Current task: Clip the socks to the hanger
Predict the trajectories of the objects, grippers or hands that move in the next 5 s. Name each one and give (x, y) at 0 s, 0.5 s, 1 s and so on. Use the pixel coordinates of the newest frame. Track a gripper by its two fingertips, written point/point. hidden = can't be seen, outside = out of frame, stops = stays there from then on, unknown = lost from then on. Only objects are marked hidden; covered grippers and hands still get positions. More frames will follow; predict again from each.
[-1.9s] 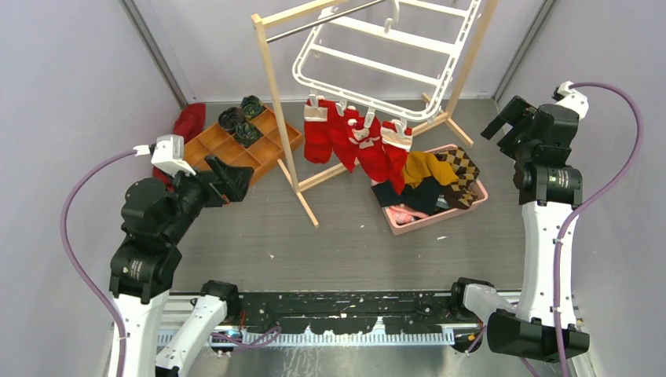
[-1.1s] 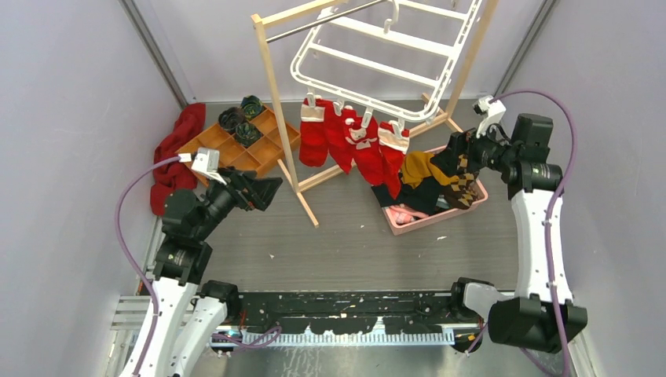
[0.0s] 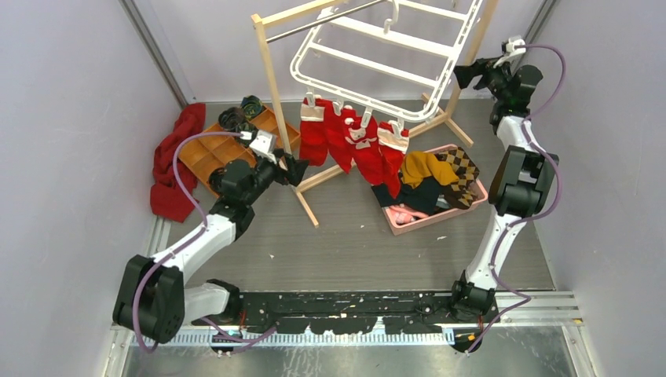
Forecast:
wooden clothes rack: (377, 89) (384, 86) (403, 81) (427, 83) (450, 88) (456, 92) stops
white clip hanger: (385, 46) (391, 44) (405, 43) (417, 47) (429, 56) (440, 59) (438, 62) (435, 59) stops
red Christmas socks: (355, 141) (359, 139) (369, 139) (368, 136) (363, 133) (358, 122) (347, 131) (346, 117) (345, 110) (344, 99) (354, 103)
robot's left gripper: (286, 150)/(308, 160) (301, 132)/(313, 138) (305, 120)/(312, 123) (312, 100)/(317, 102) (325, 82)/(330, 84) (333, 75)/(345, 79) (310, 79)/(326, 78) (302, 89)/(319, 87) (281, 111)/(302, 110) (277, 164)/(295, 164) (287, 173)/(300, 171)
robot's right gripper: (452, 67)/(473, 60) (456, 65)/(464, 62) (487, 80)/(491, 79) (513, 111)/(518, 111) (522, 130)/(527, 131) (508, 135)/(531, 139) (498, 138)/(531, 141) (492, 157)/(524, 157) (471, 197)/(499, 190) (435, 232)/(444, 206) (406, 220)/(407, 199)

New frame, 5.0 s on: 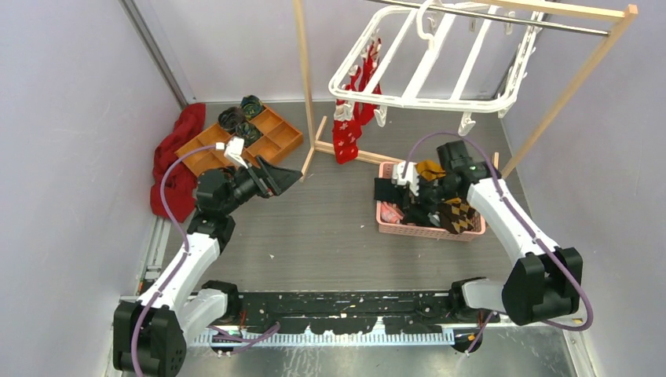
red Christmas socks: (355, 104) (340, 101) (351, 104) (341, 112) (347, 117) (352, 131) (357, 135) (364, 142) (362, 141) (368, 144) (357, 135)
black sock: (416, 204) (416, 204) (416, 204) (414, 207) (396, 211) (390, 217) (385, 217) (355, 227) (345, 229) (361, 226) (362, 213)
robot's left gripper: (287, 173)/(300, 171) (288, 176)/(301, 173) (297, 179)/(308, 183) (339, 204)/(349, 225) (369, 212)/(379, 238) (370, 197)/(380, 229) (388, 223)/(388, 225) (363, 220)/(364, 221) (346, 222)/(346, 222) (362, 221)/(362, 220) (372, 208)/(372, 207)
robot's right gripper: (403, 221)/(405, 200) (402, 207)/(403, 205) (407, 197)/(407, 197) (407, 198)/(408, 198) (398, 193)/(398, 192) (394, 199)/(394, 199) (395, 194)/(395, 193) (393, 202)/(409, 179) (394, 245)/(396, 206) (385, 252)/(381, 216) (367, 234)/(368, 205)

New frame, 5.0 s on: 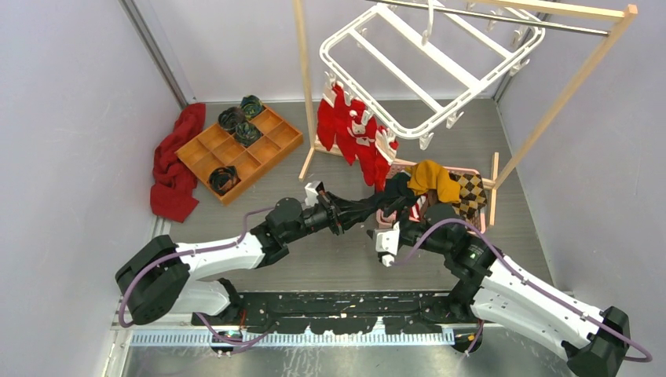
red Christmas socks: (356, 134) (357, 133) (349, 128) (350, 128) (346, 124) (349, 124) (350, 126) (350, 128) (350, 129) (352, 131) (355, 133)
black sock: (362, 211) (362, 216) (359, 217) (359, 219) (361, 230) (358, 245) (358, 245) (359, 246) (348, 243) (349, 237) (359, 235)
robot's left gripper: (372, 208)/(372, 207) (371, 207)/(371, 206) (372, 207)/(372, 206) (370, 210)/(369, 207) (337, 212)/(339, 205) (338, 230)/(343, 242) (353, 237)/(358, 253) (360, 244)/(360, 245) (343, 225)/(343, 225) (353, 222)/(353, 221) (356, 216)/(356, 215)
robot's right gripper: (367, 231)/(369, 202) (372, 209)/(374, 202) (368, 218)/(370, 206) (371, 213)/(371, 212) (373, 223)/(373, 222) (368, 236)/(368, 235) (366, 239)/(366, 238) (365, 239)/(365, 238) (373, 247)/(375, 209) (367, 248)/(366, 210) (362, 237)/(363, 215)

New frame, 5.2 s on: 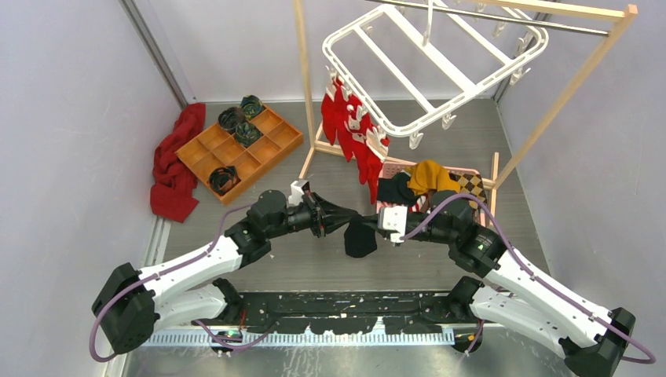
black sock: (360, 236) (370, 236) (370, 241) (367, 241) (366, 236) (365, 229) (367, 222) (371, 215) (382, 215) (396, 217) (402, 215)
robot's left gripper: (357, 215)/(357, 214) (339, 218)/(340, 207) (335, 208)/(341, 233) (357, 217)/(360, 236) (359, 219)/(359, 220) (356, 209)/(356, 210) (360, 200)/(360, 201) (360, 196)/(360, 196) (350, 170)/(362, 194) (367, 161)/(382, 175) (380, 149)/(400, 166)
robot's right gripper: (362, 221)/(363, 218) (373, 221)/(373, 219) (370, 230)/(370, 228) (367, 228)/(367, 227) (367, 232)/(367, 218) (371, 216)/(374, 195) (369, 210)/(373, 194) (372, 197)/(372, 196) (392, 198)/(392, 197) (403, 196)/(403, 196) (403, 193)/(403, 193)

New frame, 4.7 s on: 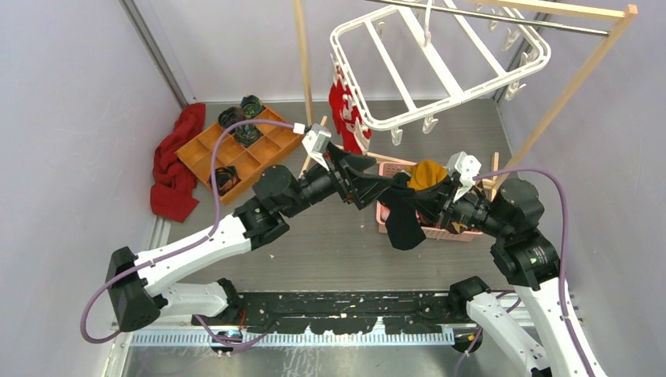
black sock: (403, 218) (402, 212) (405, 213) (404, 218) (405, 216) (405, 214) (395, 198) (393, 185) (393, 183) stops
robot's left gripper: (375, 159)/(393, 177) (381, 141)/(403, 158) (385, 125)/(408, 141) (387, 122)/(406, 135) (387, 121)/(403, 131) (393, 118)/(397, 121) (393, 118)/(398, 120) (393, 116)/(397, 119) (393, 116)/(397, 118) (392, 116)/(396, 118) (389, 111)/(392, 113)
robot's right gripper: (403, 195)/(403, 195) (402, 194)/(402, 194) (405, 193)/(405, 193) (406, 193)/(406, 193) (406, 193)/(406, 193) (406, 193)/(406, 192) (397, 176)/(398, 176) (398, 163)/(398, 163) (398, 158)/(398, 158) stops

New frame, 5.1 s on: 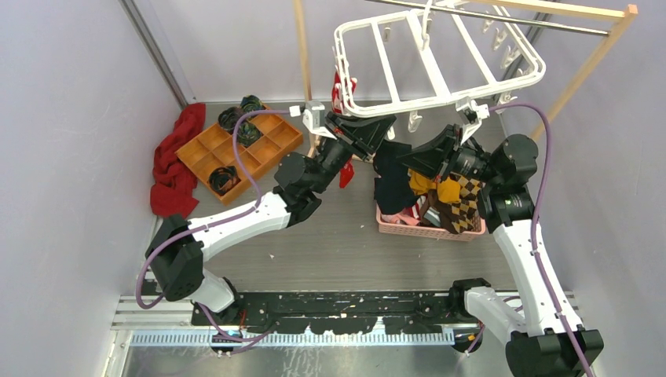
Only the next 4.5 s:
black sock: (393, 177) (392, 175) (392, 173) (390, 173) (391, 171) (389, 175) (405, 210) (416, 201) (404, 189) (391, 179)
robot's right gripper: (398, 156)/(398, 156) (397, 152)/(397, 152) (396, 151)/(396, 150) (396, 148)/(396, 148) (397, 150)/(397, 150) (396, 153)/(396, 153) (404, 188)/(404, 188) (412, 185)/(412, 185) (416, 168)/(416, 168) (400, 158)/(400, 157)

